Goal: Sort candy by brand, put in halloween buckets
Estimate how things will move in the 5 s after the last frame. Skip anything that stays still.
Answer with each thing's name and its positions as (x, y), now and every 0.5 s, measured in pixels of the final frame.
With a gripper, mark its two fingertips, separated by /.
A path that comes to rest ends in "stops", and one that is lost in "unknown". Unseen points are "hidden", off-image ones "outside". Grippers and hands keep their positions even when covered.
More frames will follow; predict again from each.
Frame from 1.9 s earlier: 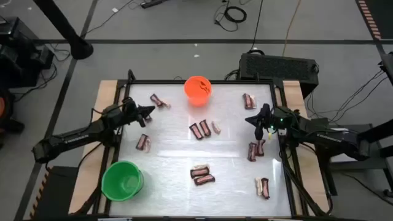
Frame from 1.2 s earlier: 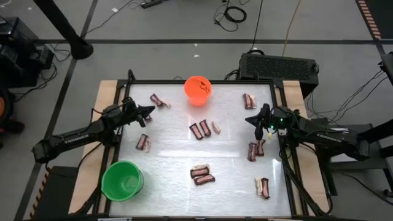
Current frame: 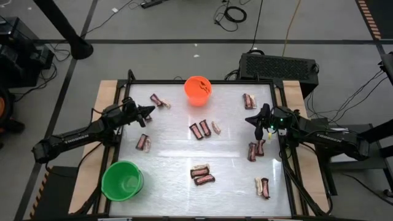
robot's left gripper: (155, 107)/(155, 107) (155, 107)/(155, 107) (155, 107)/(155, 107) (155, 107)/(155, 107) (155, 106)/(155, 106) (154, 103)/(154, 103) (163, 109)/(163, 109) (181, 125)/(181, 125) (194, 129)/(194, 129) (195, 119)/(197, 124) (194, 120)/(196, 125)
robot's right gripper: (245, 120)/(245, 120) (245, 120)/(245, 120) (245, 120)/(245, 120) (245, 120)/(245, 120) (245, 120)/(245, 120) (242, 115)/(242, 115) (237, 113)/(237, 113) (232, 129)/(232, 129) (219, 152)/(219, 152) stops

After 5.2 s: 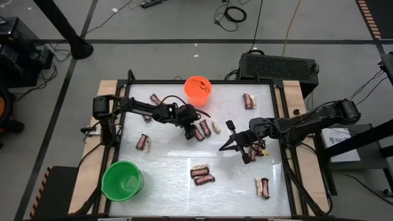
brown candy bar: (197, 133) (196, 131) (196, 131) (196, 131) (196, 132) (196, 133) (195, 133) (196, 125) (198, 109) (196, 101) (193, 93)
robot's left gripper: (195, 122)/(196, 127) (194, 124)/(194, 124) (197, 123)/(197, 123) (197, 120)/(198, 123) (196, 122)/(198, 127) (197, 125)/(199, 130) (197, 127)/(197, 128) (201, 122)/(201, 122) (201, 99)/(201, 99) (196, 82)/(196, 82) (196, 82)/(198, 85)

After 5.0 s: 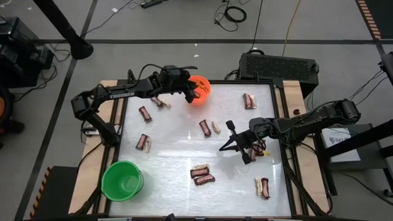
brown candy bar: (145, 114) (145, 114) (145, 114) (145, 114) (145, 114) (145, 114) (144, 114) (150, 109) (186, 110) (203, 105) (197, 92)
robot's left gripper: (196, 82)/(198, 85) (173, 100)/(175, 104) (160, 117)/(163, 120) (153, 119)/(154, 123) (151, 119)/(152, 123) (150, 115)/(151, 119) (149, 115)/(150, 118) (151, 115)/(151, 115) (168, 110)/(168, 110) (194, 88)/(194, 88) (193, 80)/(193, 80)
robot's right gripper: (219, 150)/(219, 150) (219, 150)/(219, 150) (219, 150)/(219, 150) (219, 150)/(219, 150) (219, 150)/(219, 150) (219, 150)/(219, 150) (219, 150)/(219, 150) (219, 150)/(219, 150) (219, 150)/(219, 150) (219, 149)/(219, 149) (216, 140)/(216, 140)

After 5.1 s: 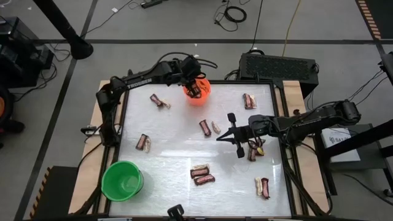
brown candy bar: (200, 173) (200, 173) (200, 173) (200, 173) (200, 172) (201, 171) (201, 171) (201, 172) (200, 157) (196, 116) (195, 83)
robot's left gripper: (193, 80)/(193, 80) (190, 79)/(191, 82) (181, 125)/(182, 129) (190, 168)/(189, 172) (193, 173)/(193, 178) (195, 169)/(194, 181) (196, 168)/(196, 179) (196, 172)/(196, 174) (194, 162)/(194, 162) (190, 105)/(190, 105) (191, 87)/(191, 87)

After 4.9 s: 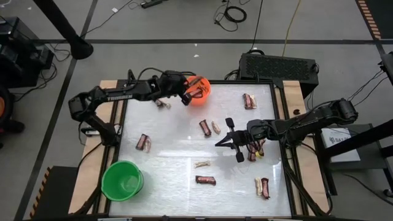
brown candy bar: (194, 82) (197, 89) (196, 93) stops
brown candy bar: (252, 152) (252, 152) (252, 152) (252, 152) (252, 152) (252, 152) (242, 149) (242, 151) stops
robot's left gripper: (190, 86)/(190, 86) (193, 90)/(193, 90) (191, 85)/(193, 88) (209, 116)/(209, 121) (220, 159)/(218, 164) (225, 153)/(224, 157) (225, 150)/(224, 154) (236, 153)/(235, 157) (238, 145)/(238, 150) (240, 144)/(241, 154) (240, 150)/(240, 157)
robot's right gripper: (215, 145)/(215, 145) (224, 145)/(224, 145) (224, 148)/(224, 148) (228, 158)/(228, 158) (251, 159)/(251, 159) (258, 149)/(258, 149) (243, 151)/(243, 151) (250, 147)/(250, 147) (252, 146)/(252, 146) (247, 151)/(247, 151) (246, 152)/(246, 152)

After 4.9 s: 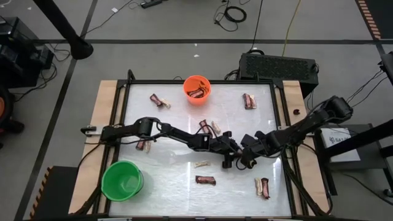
brown candy bar: (240, 153) (238, 150) (228, 135) (212, 109) (198, 90) stops
robot's left gripper: (240, 148)/(240, 157) (239, 152)/(239, 154) (214, 119)/(214, 121) (194, 81)/(195, 82) (192, 82)/(194, 86) (174, 100)/(177, 106) (157, 130)/(157, 136) (147, 130)/(148, 136) (146, 131)/(147, 137) (146, 132)/(147, 138) (146, 134)/(146, 134)
robot's right gripper: (246, 152)/(246, 152) (246, 152)/(246, 152) (243, 147)/(243, 147) (235, 144)/(235, 144) (235, 143)/(235, 143) (232, 140)/(232, 140) (232, 140)/(232, 140) (230, 140)/(230, 140) stops

